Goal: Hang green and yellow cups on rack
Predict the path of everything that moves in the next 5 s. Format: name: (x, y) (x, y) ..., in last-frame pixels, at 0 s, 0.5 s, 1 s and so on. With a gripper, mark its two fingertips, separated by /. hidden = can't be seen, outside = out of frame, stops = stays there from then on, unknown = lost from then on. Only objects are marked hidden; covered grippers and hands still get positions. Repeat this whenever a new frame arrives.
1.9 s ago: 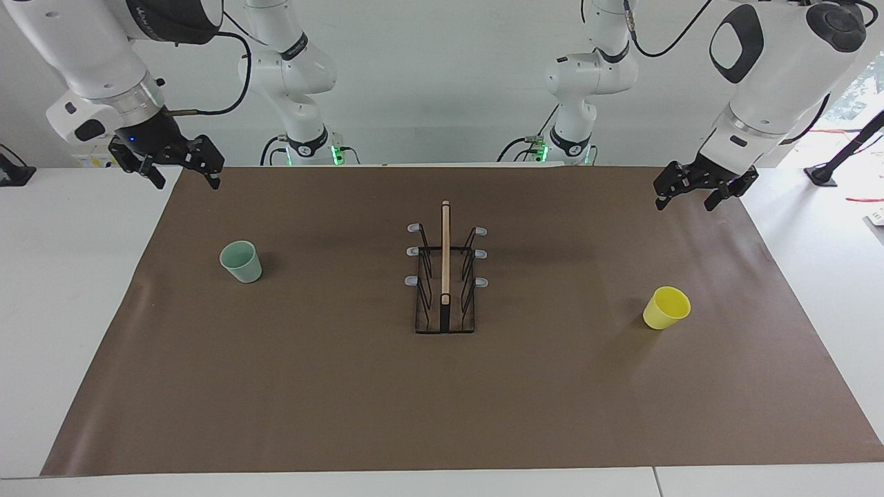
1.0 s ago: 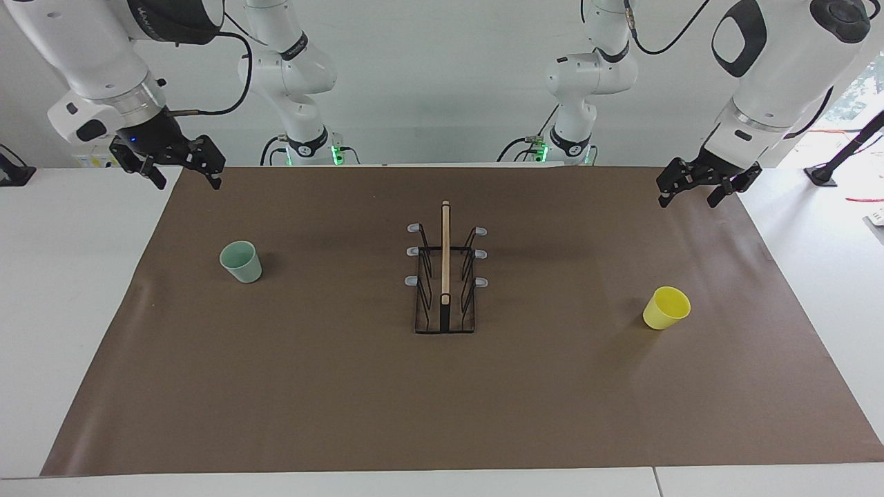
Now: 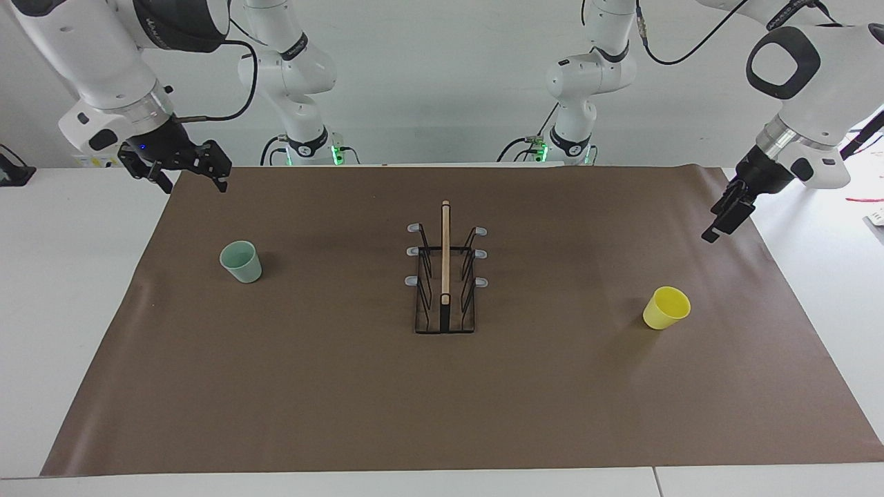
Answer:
yellow cup: (666, 308) (666, 308) (666, 308) (666, 308) (666, 308) (664, 310) (665, 317) (665, 307) (623, 269) (570, 243) (527, 227)
robot's left gripper: (710, 239)/(717, 214) (714, 279)/(696, 245) (729, 312)/(705, 276) (710, 317)/(689, 282) (692, 324)/(667, 291) (671, 332)/(646, 301) (659, 338)/(641, 317) (680, 334)/(660, 311) (634, 294)/(626, 270) (575, 266)/(577, 244) (539, 246)/(545, 225)
robot's right gripper: (171, 190)/(222, 189) (190, 213)/(239, 198) (194, 215)/(235, 191) (224, 250)/(253, 222) (263, 266)/(274, 231) (280, 280)/(284, 245) (270, 287)/(272, 253) (265, 285)/(264, 252) (265, 284)/(267, 253) (258, 285)/(259, 254) (246, 284)/(247, 253)

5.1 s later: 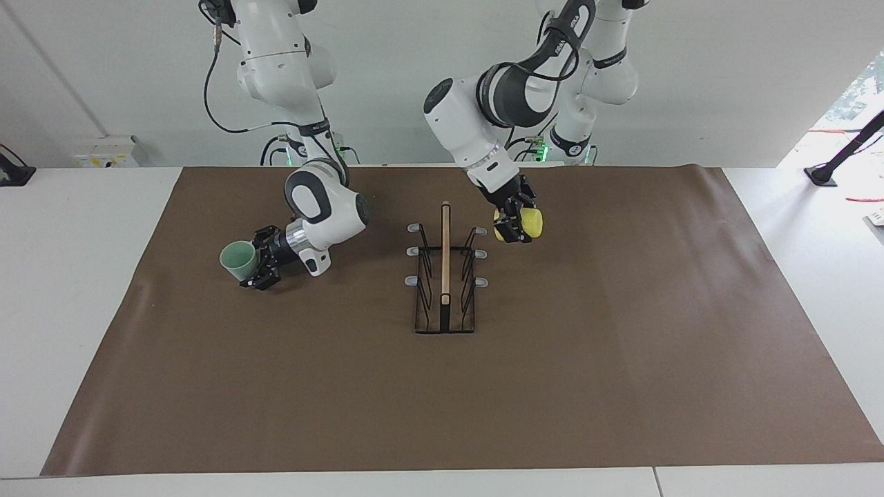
green cup: (240, 261) (236, 259) (227, 257) (196, 255) (156, 250) (201, 248) (269, 212) (321, 190) (369, 203) (401, 208) (406, 215)
yellow cup: (519, 224) (504, 228) (487, 228) (474, 246) stops
robot's left gripper: (531, 243)/(537, 222) (510, 248)/(518, 228) (492, 245)/(502, 226) (486, 239)/(500, 212) (531, 235)/(552, 204) (575, 257)/(607, 231) (629, 247)/(666, 231) (675, 226)/(714, 217) (677, 205)/(720, 200) (668, 199)/(712, 197) (668, 204)/(713, 202)
robot's right gripper: (243, 285)/(244, 254) (235, 284)/(236, 255) (225, 278)/(227, 256) (192, 277)/(200, 256) (139, 268)/(157, 249) (187, 266)/(211, 250) (258, 226)/(280, 205) (326, 211)/(342, 183) (387, 225)/(397, 195) (416, 227)/(423, 198) (420, 232)/(427, 206)

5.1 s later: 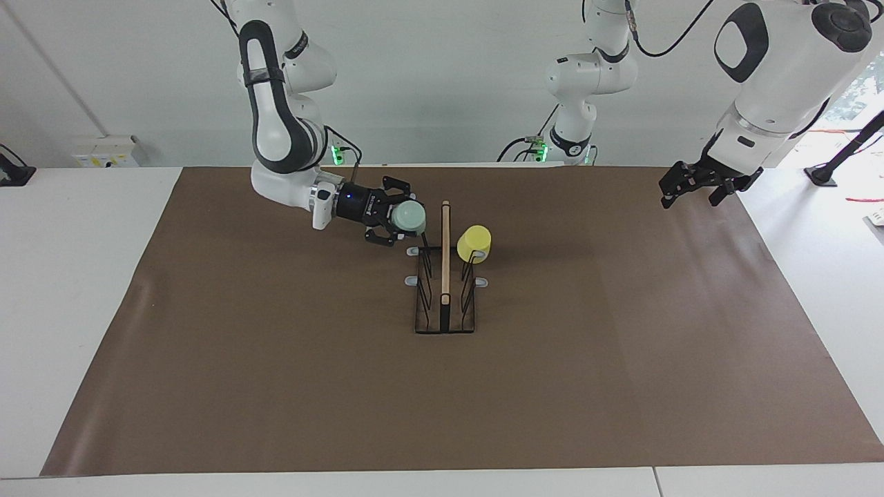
green cup: (407, 217) (416, 219) (416, 229) (417, 232) stops
robot's right gripper: (420, 235)/(427, 209) (427, 234)/(434, 209) (425, 245)/(433, 221) (423, 248)/(433, 219) (413, 244)/(423, 208) (377, 246)/(387, 210) (327, 249)/(336, 209) (273, 261)/(296, 225) (241, 235)/(278, 209) (195, 188)/(244, 175) (184, 181)/(235, 178)

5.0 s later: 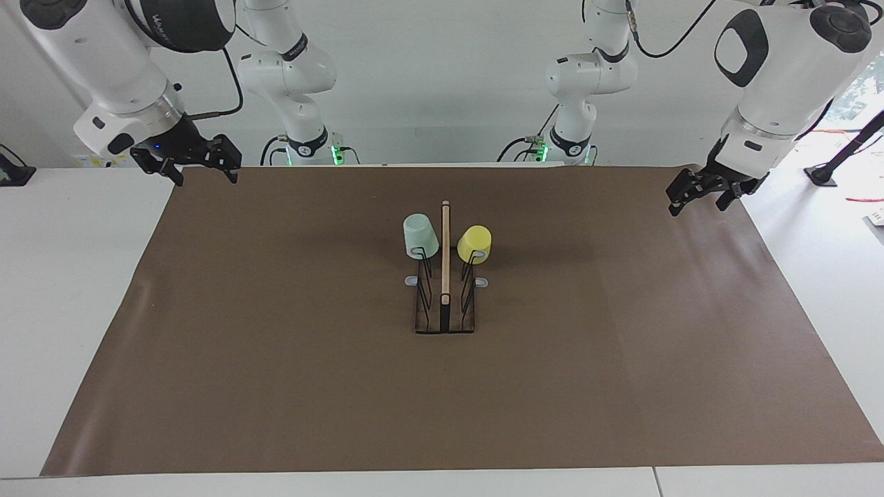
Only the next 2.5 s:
robot's right gripper: (182, 182)/(232, 179) (178, 184)/(228, 183) (160, 176)/(211, 175) (156, 175)/(207, 174) (155, 181)/(206, 183) (159, 182)/(210, 183)

